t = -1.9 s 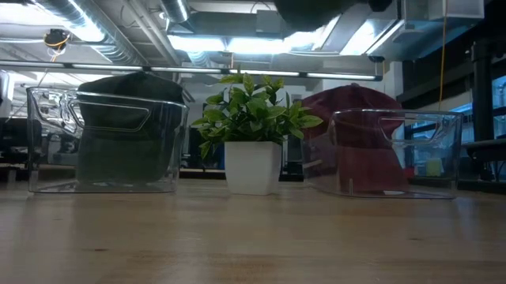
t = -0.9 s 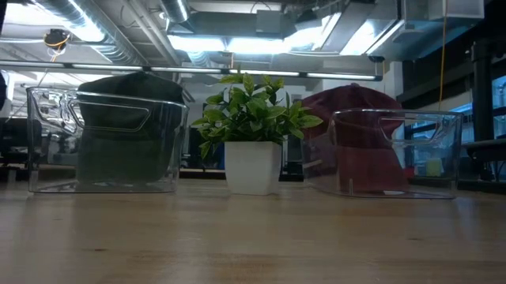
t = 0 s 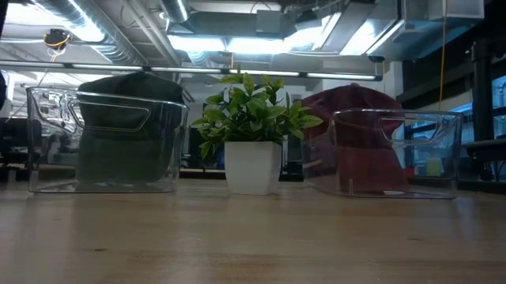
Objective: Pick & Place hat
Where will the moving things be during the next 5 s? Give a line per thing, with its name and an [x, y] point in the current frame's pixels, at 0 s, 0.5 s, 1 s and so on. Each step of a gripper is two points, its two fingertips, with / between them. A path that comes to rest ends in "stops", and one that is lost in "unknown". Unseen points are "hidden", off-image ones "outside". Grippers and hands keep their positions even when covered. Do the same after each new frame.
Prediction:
dark green baseball cap: hidden [238, 2] [181, 10] [140, 22] [129, 40] [129, 54] [126, 67] [122, 87] [125, 102] [126, 109] [125, 114]
robot's left gripper: outside outside outside outside outside outside [158, 3]/[158, 1] [151, 28]/[150, 27] [148, 54]/[148, 54] [147, 66]/[146, 67] [141, 59]/[142, 63]

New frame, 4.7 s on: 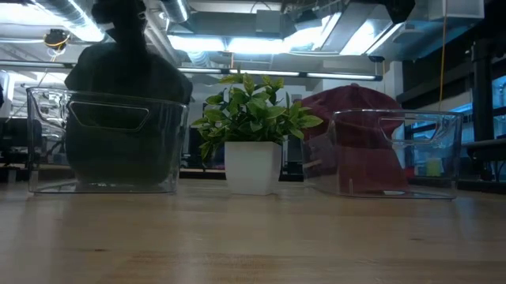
dark green baseball cap: [126, 110] [124, 117] [123, 125] stops
robot's left gripper: [148, 66]/[147, 68] [137, 59]/[138, 63] [130, 82]/[132, 88] [134, 93]/[136, 95] [140, 82]/[143, 84] [220, 23]/[224, 8] [239, 32]/[243, 17] [262, 15]/outside stops
robot's right gripper: outside outside outside outside outside outside/[351, 14] outside/[412, 30] outside outside outside outside

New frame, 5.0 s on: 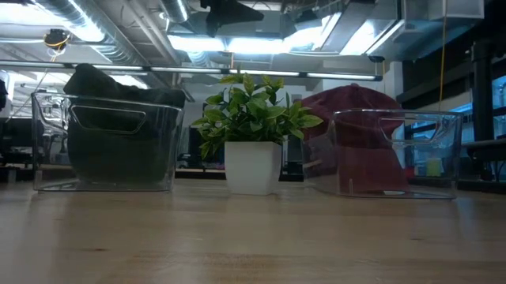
dark green baseball cap: hidden [504, 198] hidden hidden [477, 129] [411, 49] [337, 28] [321, 24] [306, 20] [303, 11] [238, 8]
robot's left gripper: [263, 17]/outside [263, 17]/outside [262, 17]/outside [263, 15]/outside [266, 7]/outside outside outside outside outside outside outside

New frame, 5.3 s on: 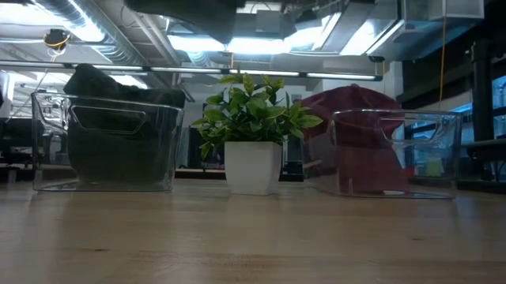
dark green baseball cap: [187, 9] [146, 42] [127, 78] [124, 103] [123, 106] stops
robot's left gripper: outside outside [159, 12]/[159, 11] [148, 51]/[149, 49] [143, 54]/[146, 50] [144, 57]/[147, 53] [140, 61]/[149, 49] [141, 52]/[146, 39] [143, 57]/[145, 44] [135, 53]/[133, 39] [136, 70]/[135, 57]
robot's right gripper: outside outside outside outside outside outside outside outside outside [423, 14]/[409, 29] [419, 40]/[406, 52]

